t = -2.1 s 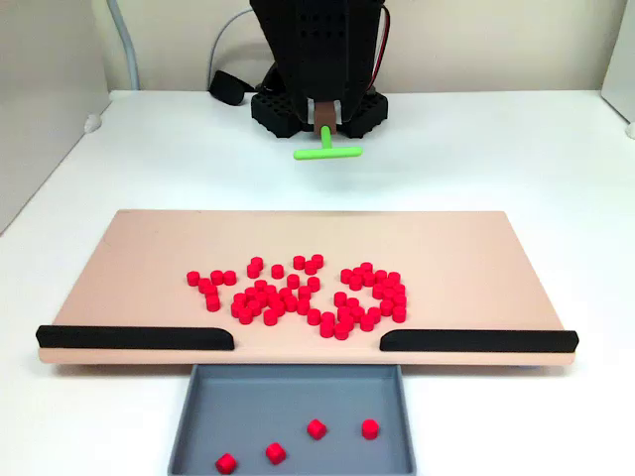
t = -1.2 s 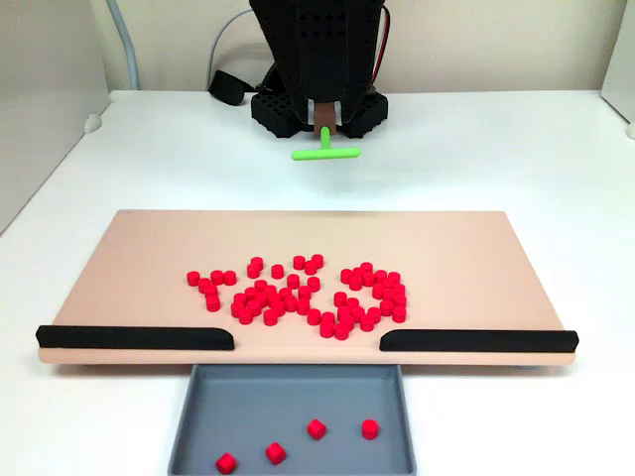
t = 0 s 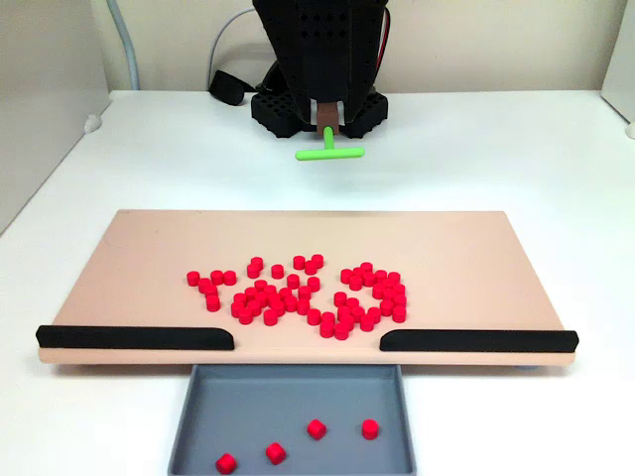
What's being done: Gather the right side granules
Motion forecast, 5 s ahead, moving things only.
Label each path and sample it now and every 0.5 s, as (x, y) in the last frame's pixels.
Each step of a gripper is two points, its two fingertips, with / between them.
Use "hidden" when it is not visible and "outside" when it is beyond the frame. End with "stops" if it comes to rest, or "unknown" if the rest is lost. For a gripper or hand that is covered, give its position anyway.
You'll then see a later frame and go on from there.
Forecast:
green T-shaped pusher with brown handle: (328, 135) (328, 136) (330, 141) (293, 147) (245, 149) (198, 160) (154, 205) (142, 245) (144, 254) (151, 261) (165, 267)
gripper: (312, 119)/(325, 119) (311, 119)/(325, 120) (309, 123)/(322, 124) (269, 130)/(282, 129) (216, 134)/(226, 131) (151, 150)/(159, 145) (104, 199)/(113, 193) (89, 241)/(100, 234) (94, 256)/(104, 249) (101, 265)/(110, 258) (120, 274)/(129, 266)

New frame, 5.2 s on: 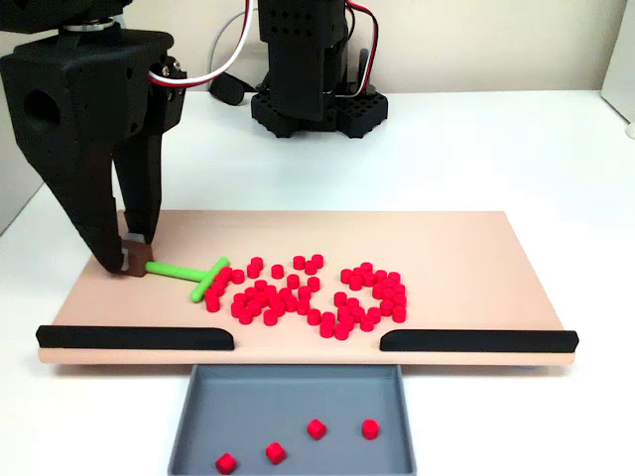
green T-shaped pusher with brown handle: (171, 269) (188, 273) (201, 273) (199, 256) (220, 212) (279, 168) (313, 158) (312, 161) (307, 161) (304, 163) (308, 168)
gripper: (125, 276)/(134, 268) (140, 281)/(149, 272) (158, 285)/(166, 276) (145, 270)/(153, 262) (168, 202)/(180, 197) (268, 149)/(283, 149) (296, 139)/(311, 139) (303, 143)/(317, 144) (297, 142)/(311, 143) (286, 146)/(300, 147) (294, 148)/(308, 149)

